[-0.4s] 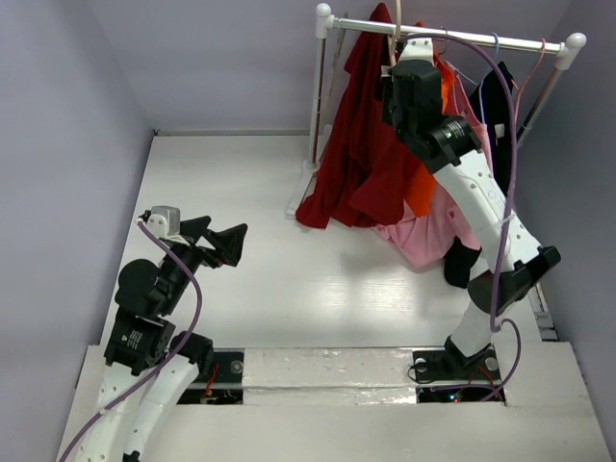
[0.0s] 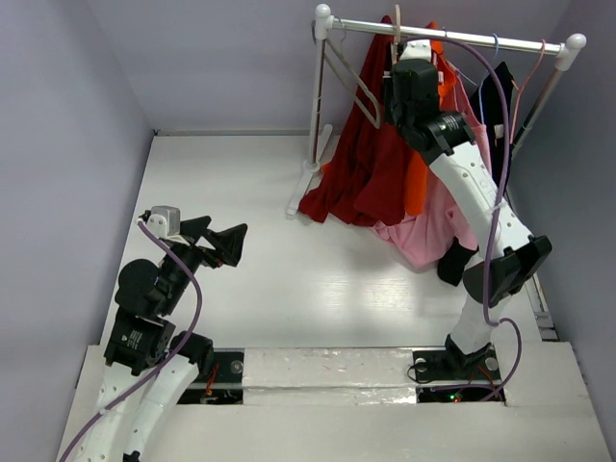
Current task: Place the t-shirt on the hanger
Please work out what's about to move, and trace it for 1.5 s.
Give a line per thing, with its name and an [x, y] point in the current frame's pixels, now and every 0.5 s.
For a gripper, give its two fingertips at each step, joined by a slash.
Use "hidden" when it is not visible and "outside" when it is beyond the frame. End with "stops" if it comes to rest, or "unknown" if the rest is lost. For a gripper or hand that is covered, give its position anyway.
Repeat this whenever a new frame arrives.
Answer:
grey hanger with wire hook: [348, 73] [341, 72] [335, 74] [333, 76]
robot's right gripper: [397, 101]/[398, 101] [383, 110]/[401, 111] [408, 135]/[446, 138] [455, 239]/[481, 222]

